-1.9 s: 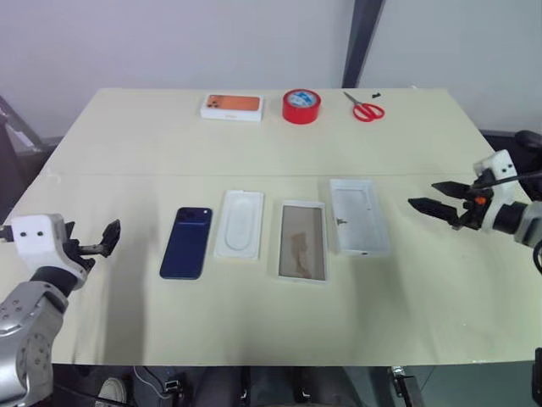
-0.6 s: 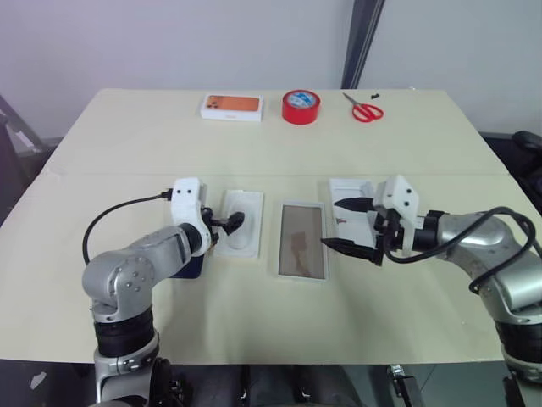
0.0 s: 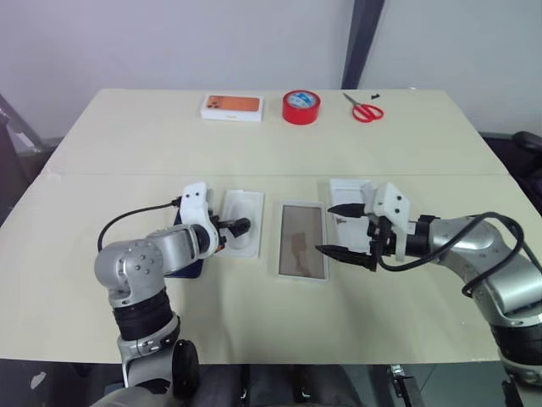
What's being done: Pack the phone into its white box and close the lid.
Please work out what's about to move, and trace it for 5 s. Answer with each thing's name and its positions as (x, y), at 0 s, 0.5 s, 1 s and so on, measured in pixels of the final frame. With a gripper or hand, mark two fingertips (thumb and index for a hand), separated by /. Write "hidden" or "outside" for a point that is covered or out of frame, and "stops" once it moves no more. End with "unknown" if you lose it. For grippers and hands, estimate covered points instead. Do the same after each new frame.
white molded insert tray: (240, 224) (234, 208) (264, 208) (274, 204) (256, 194) (247, 182) (263, 205) (270, 220) (266, 220) (263, 220) (261, 219)
white box base with brown interior: (302, 241) (302, 241) (303, 241) (305, 241) (298, 235) (270, 221) (268, 222) (270, 222) (266, 222) (263, 222) (261, 221)
left gripper: (249, 221)/(227, 229) (230, 212)/(220, 210) (251, 209)/(248, 215) (258, 202)/(255, 216) (240, 193)/(237, 205) (230, 181)/(227, 194) (248, 201)/(246, 214) (263, 209)/(259, 217) (236, 228)/(215, 221) (219, 248)/(191, 229) (221, 258)/(195, 237)
right gripper: (315, 247)/(327, 210) (314, 249)/(326, 211) (319, 246)/(332, 211) (318, 270)/(325, 238) (298, 276)/(300, 269) (267, 262)/(268, 248) (293, 265)/(296, 234) (290, 254)/(295, 225) (276, 228)/(278, 213) (260, 212)/(261, 206) (254, 217)/(255, 212)

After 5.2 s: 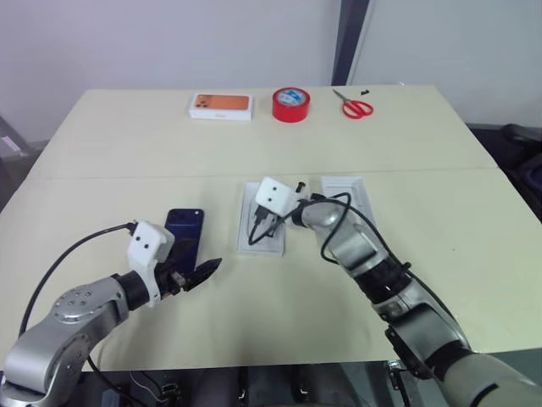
dark blue phone: (178, 244) (178, 244) (180, 243) (183, 242) (185, 242) (184, 242) (180, 212) (257, 207) (270, 215) stops
left gripper: (222, 259)/(196, 239) (166, 232)/(138, 234) (172, 234)/(151, 241) (180, 238)/(167, 247) (186, 241)/(179, 252) (179, 242)/(174, 254) (169, 215)/(166, 226) (245, 204)/(242, 215) (258, 212)/(254, 220) (274, 207)/(263, 213) (221, 211)/(218, 215)
right gripper: (255, 220)/(256, 215) (227, 220)/(229, 217) (212, 230)/(214, 227) (206, 239)/(207, 235) (202, 247)/(202, 242) (206, 246)/(207, 242) (245, 212)/(246, 209) (285, 220)/(287, 218) (292, 217)/(294, 215) (292, 218)/(294, 215) (301, 222)/(302, 220)

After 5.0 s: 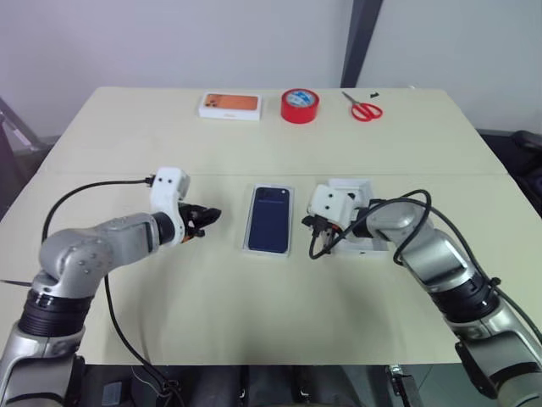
dark blue phone: (269, 220) (269, 220) (268, 219) (266, 216) (266, 214) (266, 213) (265, 211) (265, 209) (268, 214) (279, 229) (286, 236)
white molded insert tray: (268, 219) (268, 219) (267, 218) (265, 215) (265, 213) (265, 212) (264, 211) (264, 209) (268, 214) (279, 229) (287, 236)
white box base with brown interior: (268, 220) (268, 220) (267, 219) (265, 217) (265, 215) (265, 214) (264, 212) (264, 211) (268, 216) (279, 230) (287, 237)
left gripper: (221, 211)/(218, 215) (221, 234)/(218, 237) (224, 248)/(221, 251) (226, 253)/(224, 256) (227, 253)/(224, 255) (227, 253)/(225, 255) (228, 251)/(226, 254) (227, 232)/(224, 235) (238, 230)/(236, 233) (253, 244)/(251, 247) (259, 251)/(257, 255)
right gripper: (301, 222)/(302, 220) (288, 239)/(290, 236) (276, 251)/(278, 248) (271, 250)/(273, 247) (272, 244)/(274, 241) (270, 245)/(272, 242) (268, 244)/(270, 241) (280, 226)/(282, 223) (291, 224)/(292, 221) (301, 245)/(302, 241) (309, 248)/(311, 245)

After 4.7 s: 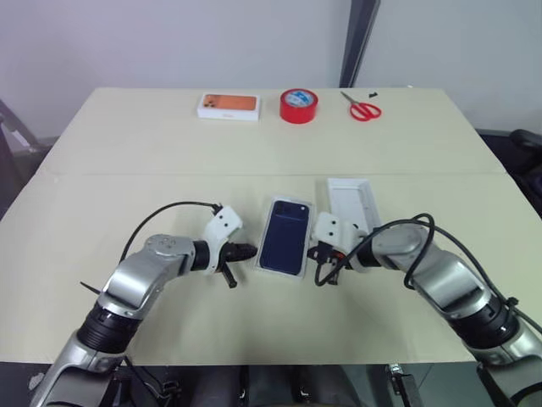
dark blue phone: (285, 237) (287, 235) (288, 234) (288, 234) (288, 234) (288, 234) (288, 234) (285, 229) (286, 228) (293, 230) (301, 232)
white molded insert tray: (285, 237) (288, 235) (289, 234) (289, 234) (289, 234) (289, 234) (289, 234) (285, 229) (287, 228) (294, 230) (302, 232)
white box base with brown interior: (285, 238) (288, 236) (289, 235) (289, 235) (289, 235) (289, 235) (289, 235) (285, 230) (287, 229) (294, 231) (302, 233)
left gripper: (257, 249)/(256, 253) (260, 253)/(258, 256) (260, 255)/(258, 258) (257, 255)/(255, 258) (256, 254)/(253, 257) (255, 253)/(253, 256) (255, 252)/(252, 254) (237, 248)/(235, 251) (246, 246)/(244, 248) (263, 248)/(260, 250) (279, 251)/(277, 254)
right gripper: (306, 254)/(307, 251) (312, 244)/(313, 241) (306, 253)/(308, 250) (301, 263)/(303, 259) (299, 258)/(300, 255) (294, 250)/(295, 246) (290, 241)/(290, 237) (276, 228)/(277, 224) (300, 212)/(302, 209) (316, 225)/(318, 222) (328, 246)/(330, 243)

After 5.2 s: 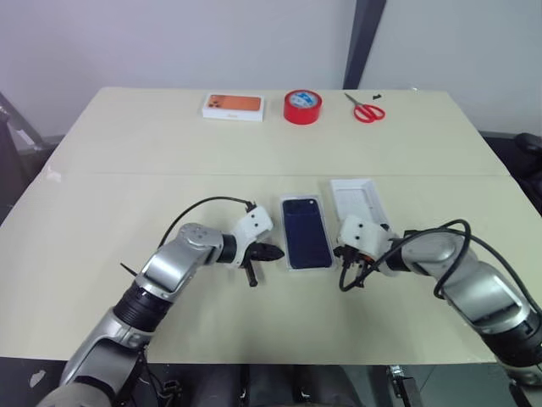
white box lid with blue phone picture: (361, 217) (360, 217) (360, 216) (357, 212) (353, 206) (341, 200) (317, 213) (296, 225) (297, 225) (299, 225) (307, 228)
left gripper: (285, 253)/(282, 255) (277, 248)/(274, 250) (269, 242)/(267, 245) (270, 245)/(268, 248) (269, 245)/(267, 248) (272, 232)/(269, 236) (282, 224)/(280, 227) (294, 221)/(291, 224) (262, 218)/(260, 220) (274, 236)/(272, 239) (285, 242)/(283, 245)
right gripper: (333, 253)/(335, 249) (332, 243)/(344, 236) (330, 234)/(354, 223) (340, 234)/(353, 225) (349, 235)/(348, 229) (341, 209)/(344, 209) (323, 206)/(328, 209) (314, 206)/(322, 214) (325, 212)/(327, 210) (324, 219)/(325, 216) (332, 224)/(334, 221)

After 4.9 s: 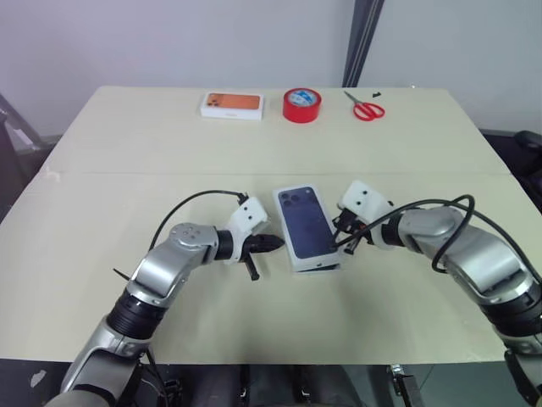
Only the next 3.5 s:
left gripper: (285, 242)/(282, 244) (287, 245)/(285, 248) (288, 244)/(285, 246) (286, 241)/(283, 243) (280, 233)/(278, 236) (274, 226)/(272, 229) (285, 219)/(283, 222) (278, 209)/(275, 212)
right gripper: (331, 222)/(333, 219) (336, 232)/(338, 229) (339, 237)/(340, 233) (338, 243)/(339, 240) (334, 256)/(335, 253) (329, 269)/(331, 265) (332, 261)/(333, 258) (342, 231)/(344, 228)
human hand: outside outside (514, 176)/(520, 192) (508, 167)/(514, 183) (498, 155)/(504, 170) (489, 142)/(494, 157) (485, 143)/(492, 158) (484, 143)/(489, 158)

